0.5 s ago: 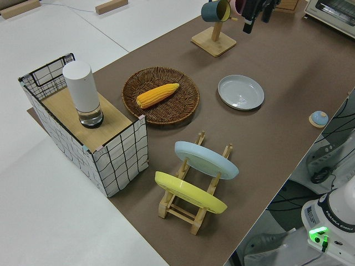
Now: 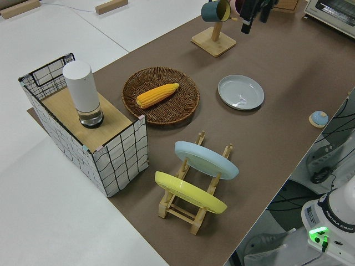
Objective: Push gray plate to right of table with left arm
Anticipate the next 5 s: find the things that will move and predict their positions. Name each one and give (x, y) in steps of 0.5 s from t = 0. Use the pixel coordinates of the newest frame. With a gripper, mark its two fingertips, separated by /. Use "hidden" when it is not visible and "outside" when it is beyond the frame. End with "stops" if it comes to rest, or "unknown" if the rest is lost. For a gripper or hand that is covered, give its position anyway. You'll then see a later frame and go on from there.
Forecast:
gray plate: (241, 93) (241, 93) (241, 93) (241, 93) (241, 93) (241, 93) (242, 92) (243, 90) (252, 83) (266, 73) (282, 61)
black robot gripper: (245, 33)/(263, 22) (238, 45)/(255, 33) (231, 57)/(248, 44) (226, 71)/(242, 57) (224, 88)/(238, 74) (223, 100)/(236, 86) (226, 103)/(235, 93) (230, 103)/(234, 98) (242, 96)/(244, 93) (257, 87)/(259, 83) (276, 75)/(278, 71)

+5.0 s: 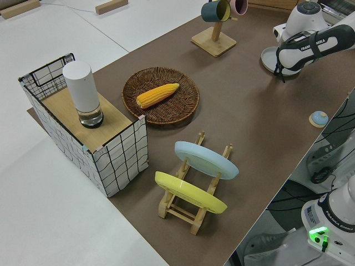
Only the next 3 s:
gray plate: (282, 61) (285, 59) (287, 57) stops
black robot gripper: (276, 75)/(278, 71) (271, 73)/(278, 66) (267, 71)/(277, 60) (258, 60)/(272, 48) (246, 43)/(264, 33) (237, 30)/(257, 19) (236, 28)/(257, 17)

